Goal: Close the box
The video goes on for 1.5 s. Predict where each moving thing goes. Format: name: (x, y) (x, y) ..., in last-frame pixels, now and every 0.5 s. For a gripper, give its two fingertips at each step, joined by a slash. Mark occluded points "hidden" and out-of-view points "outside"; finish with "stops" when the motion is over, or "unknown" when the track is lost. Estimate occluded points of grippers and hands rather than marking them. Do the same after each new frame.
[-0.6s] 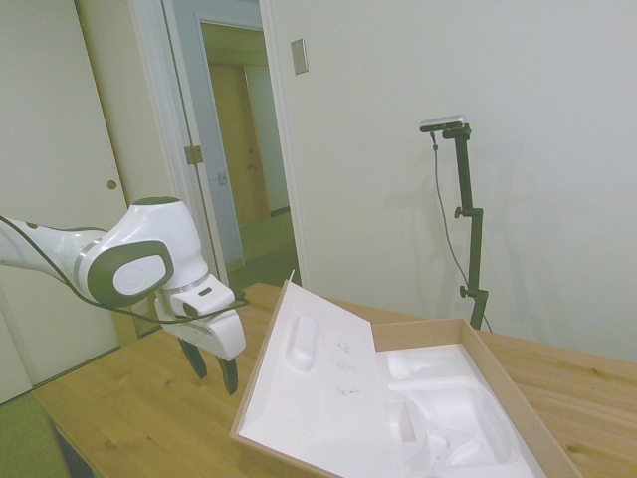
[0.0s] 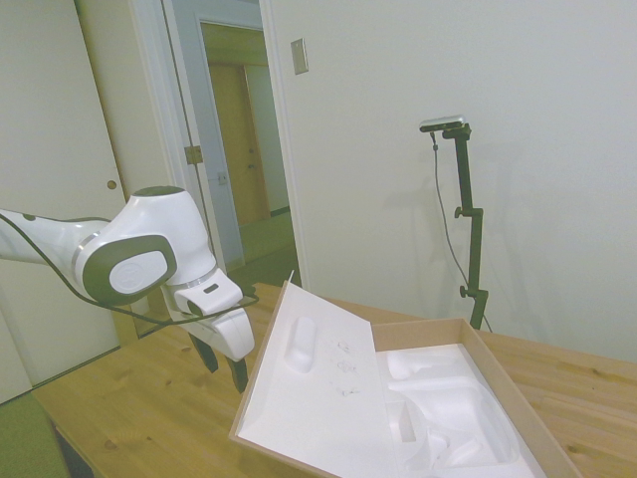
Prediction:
cardboard box lid: (316, 386) (326, 375) (393, 377) (460, 378)
gripper: (243, 386)/(218, 366) (284, 343)/(258, 319) (350, 376)/(319, 340) (417, 430)/(373, 371)

